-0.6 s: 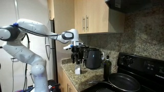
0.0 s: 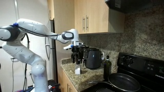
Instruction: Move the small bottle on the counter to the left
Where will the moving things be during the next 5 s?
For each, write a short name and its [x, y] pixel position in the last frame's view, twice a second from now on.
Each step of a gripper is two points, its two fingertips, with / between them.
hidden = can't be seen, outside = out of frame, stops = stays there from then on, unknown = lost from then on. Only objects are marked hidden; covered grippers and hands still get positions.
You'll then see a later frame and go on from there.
black robot gripper: [73, 63]/[78, 64] [73, 62]/[79, 63] [73, 62]/[81, 62] [75, 62]/[82, 62] [76, 63]/[83, 64] [76, 63]/[82, 64] [75, 62]/[82, 63] [74, 62]/[81, 63] [75, 63]/[80, 63] [75, 63]/[79, 64] [75, 62]/[78, 63]

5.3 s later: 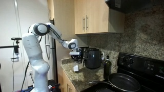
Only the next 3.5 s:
small clear bottle with white contents: [76, 66] [73, 59] [72, 58] [71, 56] [70, 56] [71, 59] [71, 60] [72, 60]
black robot gripper: [74, 61]/[78, 61] [71, 55]/[75, 55] [70, 54]/[73, 54] [69, 53]/[72, 52] [68, 52]/[71, 52] [69, 56]/[72, 55] [69, 56]/[73, 56] [69, 56]/[74, 56]

